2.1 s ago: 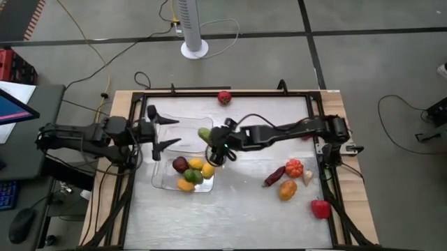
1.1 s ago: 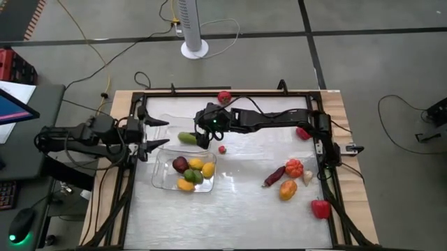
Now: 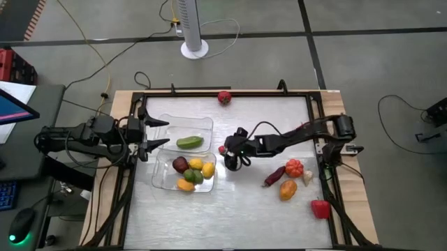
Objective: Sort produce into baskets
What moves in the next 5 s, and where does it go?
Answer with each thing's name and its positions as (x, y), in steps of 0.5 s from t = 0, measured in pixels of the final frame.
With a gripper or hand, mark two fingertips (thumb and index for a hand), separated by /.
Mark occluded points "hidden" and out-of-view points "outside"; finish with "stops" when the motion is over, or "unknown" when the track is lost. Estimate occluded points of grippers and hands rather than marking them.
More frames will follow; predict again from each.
small strawberry: (222, 149) (222, 149) (221, 150) (219, 151) (203, 170) (198, 185) stops
long dark red chili pepper: (275, 176) (275, 176) (275, 176) (275, 176) (275, 176) (275, 176) (275, 176) hidden hidden hidden (197, 135)
robot's right gripper: (220, 155)/(225, 142) (219, 154)/(223, 144) (220, 150)/(222, 145) (217, 154)/(219, 147) (202, 174)/(203, 166) (204, 178)/(204, 163) (260, 187)/(261, 171) (269, 188)/(269, 171) (271, 185)/(271, 172) (251, 178)/(251, 171) (197, 152)/(198, 143)

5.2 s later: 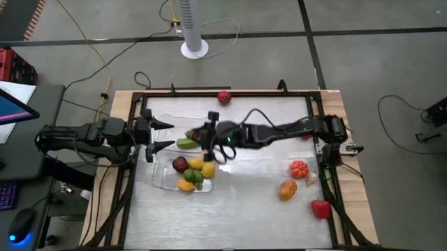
green cucumber: (190, 142) (183, 135) (178, 134) stops
long dark red chili pepper: (197, 135) (197, 145) stops
red pomegranate: (224, 98) (224, 98) (224, 98) (224, 97) (225, 97) (227, 97) (228, 96) hidden (201, 137) (199, 156) (202, 179)
human hand: outside outside outside (247, 245)/(252, 227) (245, 237)/(247, 219) (247, 238)/(250, 223) (250, 241)/(253, 226) outside outside outside outside
robot's left gripper: (174, 127)/(175, 141) (174, 127)/(176, 141) (174, 127)/(175, 141) (171, 117)/(175, 131) (171, 117)/(175, 131) (171, 118)/(175, 132) (171, 118)/(175, 132) (165, 116)/(169, 130) (164, 120)/(166, 134) stops
robot's right gripper: (191, 140)/(192, 130) (205, 128)/(210, 113) (219, 108)/(225, 96) (220, 102)/(227, 88) (218, 100)/(225, 87) (221, 104)/(227, 94) (225, 105)/(229, 97) (217, 116)/(219, 107) (196, 141)/(196, 129) (196, 163)/(195, 151) (213, 170)/(215, 153)

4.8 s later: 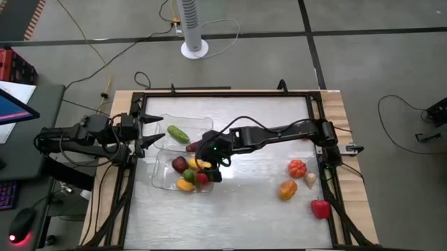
orange-brown potato: (288, 190) (287, 190) (287, 190) (286, 190) (265, 182) (244, 173) (225, 159) (207, 141) (200, 142) (199, 147) (199, 147)
robot's right gripper: (197, 173)/(196, 158) (255, 169)/(262, 153) (283, 204)/(289, 186) (295, 199)/(291, 182) (286, 194)/(282, 179) (258, 185)/(257, 171) (218, 155)/(220, 140) (200, 137)/(203, 123) (219, 151)/(223, 136) (277, 169)/(284, 153) (295, 177)/(303, 162)

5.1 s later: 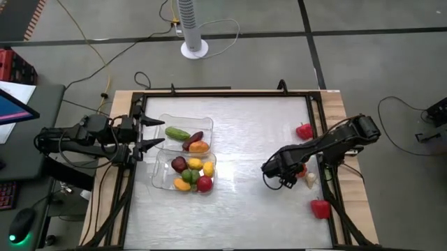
small orange pumpkin: (298, 169) (299, 169) (267, 162) (221, 164) (196, 153) (194, 141) (198, 136) (202, 131) stops
robot's right gripper: (295, 176)/(304, 162) (297, 174)/(306, 161) (276, 169)/(284, 158) (213, 177)/(215, 163) (194, 167)/(196, 152) (200, 142)/(205, 127) (249, 137)/(257, 122) (287, 135)/(296, 123) (302, 136)/(312, 124) (304, 136)/(312, 125) (296, 132)/(300, 125)

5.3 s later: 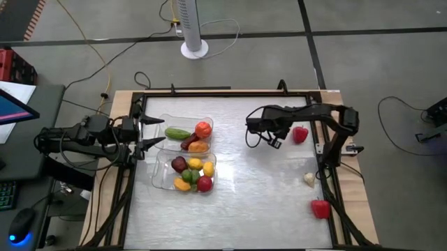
tapered red bell pepper: (300, 135) (300, 135) (300, 135) (300, 137) (244, 132) (210, 133) (176, 137) (171, 143) stops
robot's right gripper: (287, 131)/(290, 125) (288, 136)/(299, 124) (292, 138)/(305, 129) (293, 139)/(303, 132) (238, 136)/(246, 127) (196, 132)/(201, 119) (221, 151)/(227, 135) (273, 177)/(282, 162) (301, 209)/(315, 197) (312, 210)/(326, 198) (292, 202)/(303, 192)

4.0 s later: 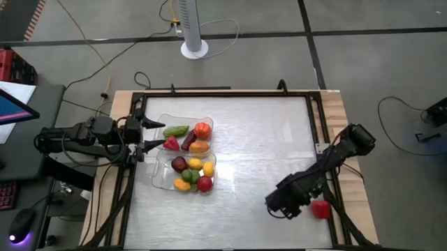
blocky red bell pepper: (321, 208) (321, 207) (321, 205) (315, 185) (307, 177) (303, 175) (297, 172) (291, 167) hidden hidden hidden
white garlic bulb: hidden hidden (309, 179) (303, 171) (300, 165) (299, 163) (297, 161) (295, 160) stops
robot's right gripper: (301, 209)/(315, 197) (312, 210)/(326, 198) (292, 202)/(303, 192) (297, 198)/(307, 186) (313, 192)/(327, 181) (309, 191)/(321, 180) (302, 183)/(314, 172) (286, 173)/(297, 162) (277, 165)/(288, 154) (270, 159)/(282, 148) (269, 159)/(281, 148)

